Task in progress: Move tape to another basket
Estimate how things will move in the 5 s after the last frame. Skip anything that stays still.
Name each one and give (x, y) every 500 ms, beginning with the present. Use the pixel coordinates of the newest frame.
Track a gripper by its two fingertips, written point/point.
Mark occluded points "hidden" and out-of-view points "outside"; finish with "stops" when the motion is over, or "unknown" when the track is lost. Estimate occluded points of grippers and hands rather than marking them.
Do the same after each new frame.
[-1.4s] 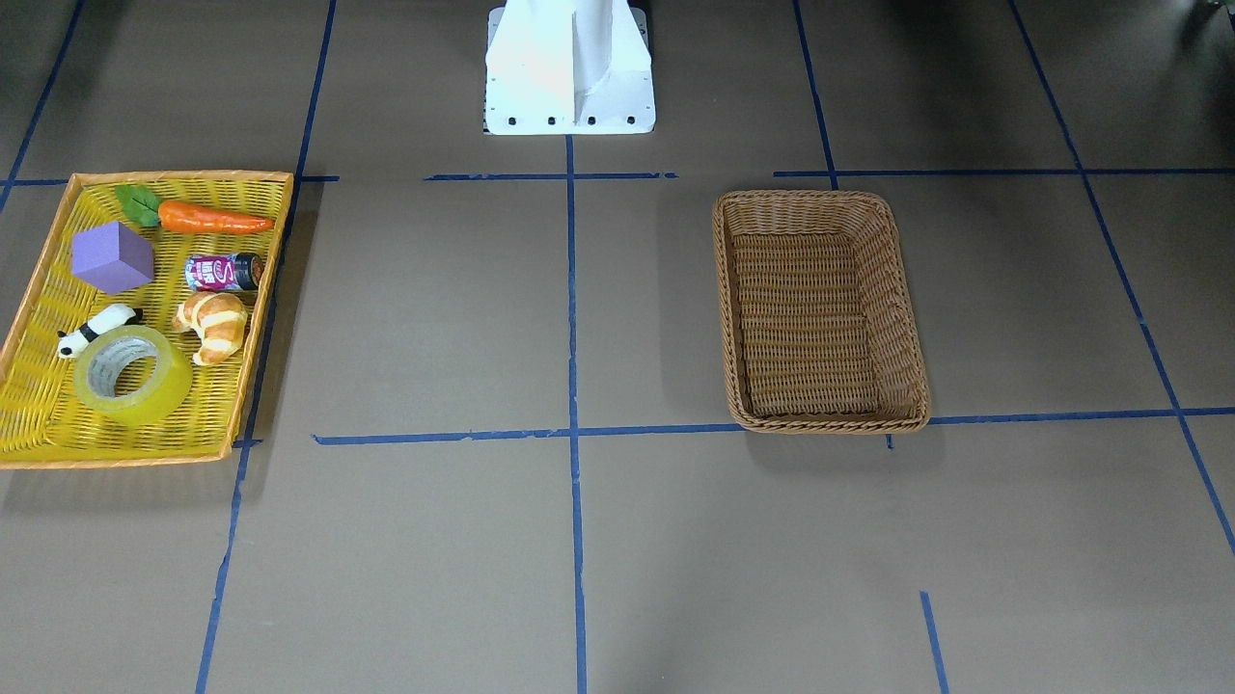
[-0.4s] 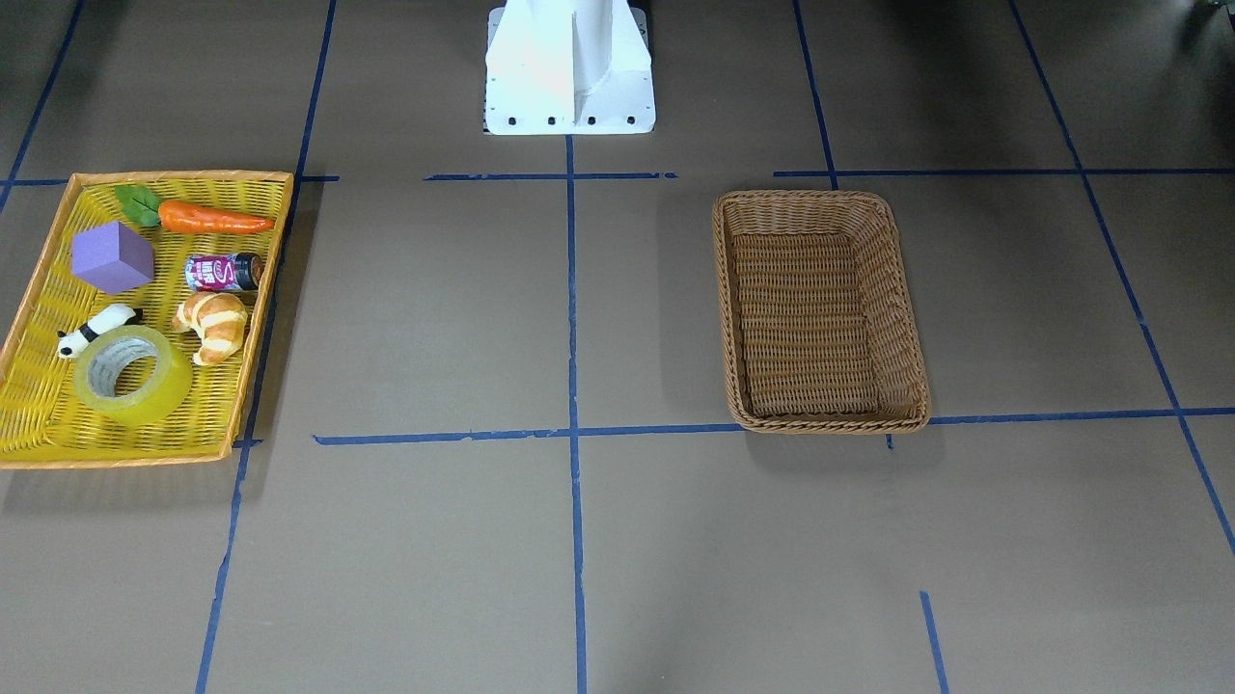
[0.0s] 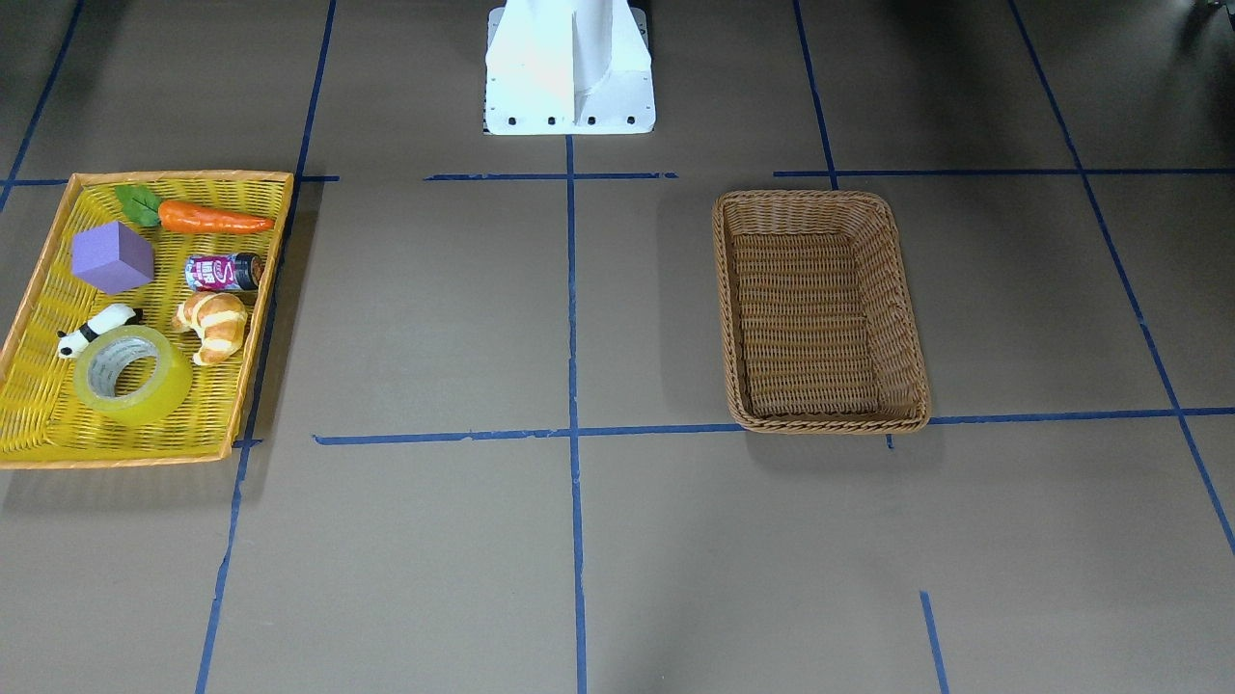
yellow tape roll: (133, 374) (133, 374) (133, 374) (133, 374) (133, 374) (133, 374) (133, 374) (133, 374) (135, 377) (133, 380) (104, 380)
robot's right gripper: outside outside outside outside (44, 371)/outside (116, 378)/(37, 394) (137, 379)/(61, 395) (140, 377)/(66, 392) (134, 379)/(69, 392) (110, 387)/(92, 390) (79, 386)/(61, 390)

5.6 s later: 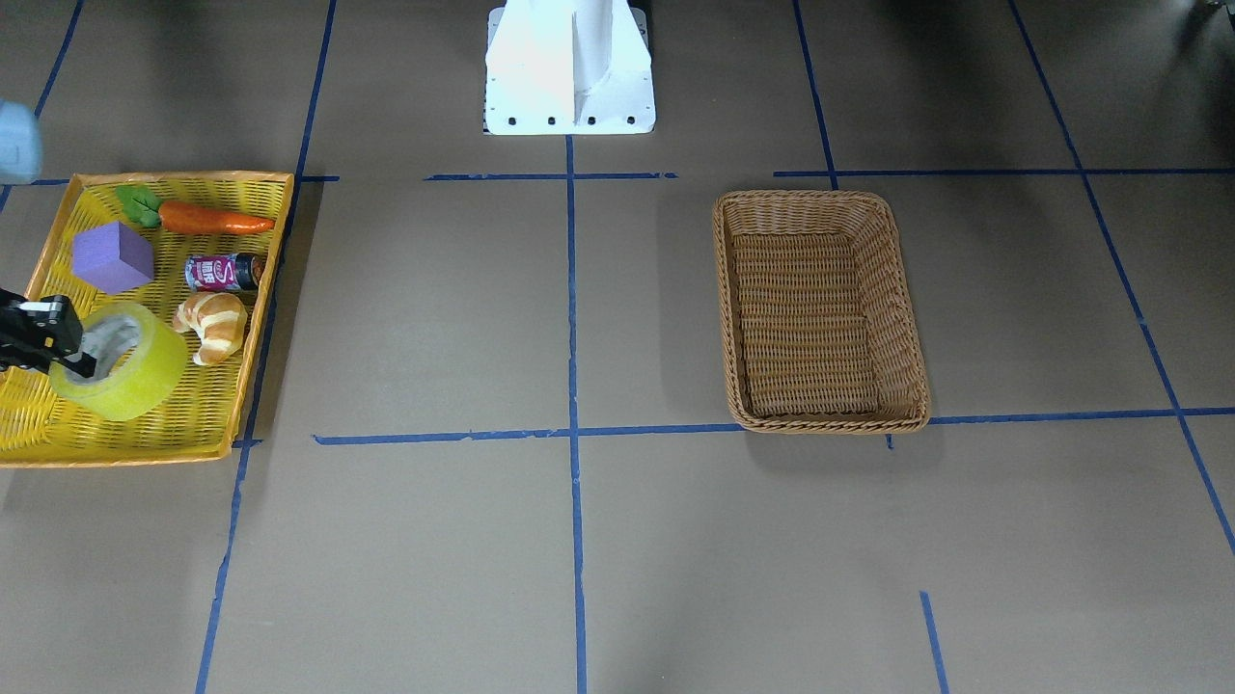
yellow tape roll: (120, 360) (230, 329) (341, 297) (445, 259) (508, 180) (552, 114) (572, 64) (580, 49) (584, 47) (589, 46) (595, 46)
robot's left gripper: outside outside (1189, 349)/(1125, 343) (1018, 328)/(973, 316) (893, 269)/(864, 249) (822, 193)/(802, 166) (734, 129)/(726, 90) (686, 93)/(676, 55) (650, 73)/(637, 35) (618, 60)/(606, 23) (611, 56)/(598, 18)
robot's right gripper: (93, 370)/(75, 375) (229, 359)/(212, 363) (338, 320)/(324, 324) (433, 269)/(423, 275) (510, 195)/(504, 203) (553, 107)/(549, 117) (569, 72)/(565, 83) (568, 70)/(564, 82) (573, 71)/(569, 83) (582, 66)/(578, 78) (587, 66)/(583, 78)

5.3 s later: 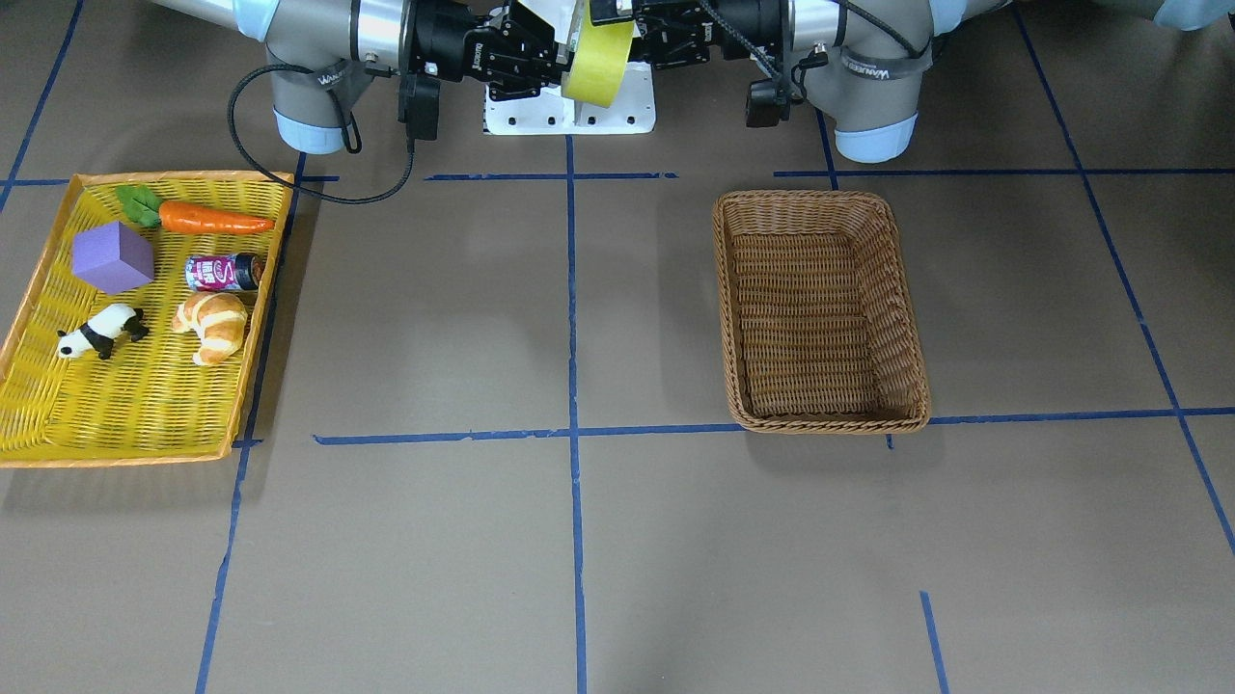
yellow tape roll: (598, 46) (597, 46) (597, 45) (610, 48) (643, 58) (693, 113) (743, 168) (771, 213) (800, 258) (823, 297) (819, 298)
robot's left gripper: (606, 52)/(592, 14) (595, 48)/(582, 12) (578, 35)/(574, 26) (580, 34)/(577, 26) (625, 49)/(623, 41) (685, 104)/(681, 99) (716, 169)/(708, 166) (741, 231)/(729, 229) (783, 283)/(770, 282) (794, 295)/(780, 295) (815, 292)/(772, 293)
robot's right gripper: (588, 66)/(583, 77) (588, 65)/(584, 77) (589, 53)/(580, 79) (584, 36)/(567, 87) (579, 38)/(562, 89) (540, 94)/(517, 140) (455, 211)/(414, 243) (345, 320)/(280, 342) (217, 338)/(130, 358) (101, 317)/(7, 335) (15, 314)/outside

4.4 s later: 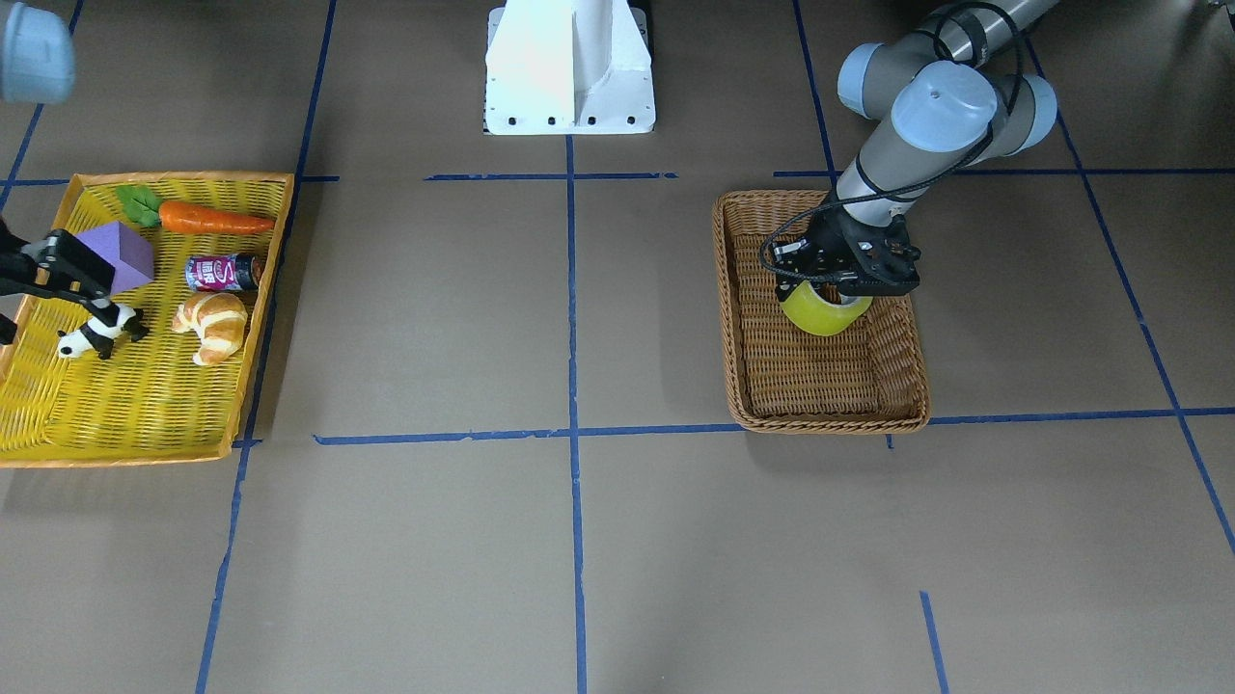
robot's left gripper: (794, 295)/(780, 295) (809, 293)/(771, 293) (861, 288)/(797, 290) (986, 297)/(918, 294) (1204, 305)/(1129, 299) outside outside outside stops
robot's right gripper: (113, 319)/(20, 336) (33, 313)/outside outside outside outside outside outside outside outside outside outside

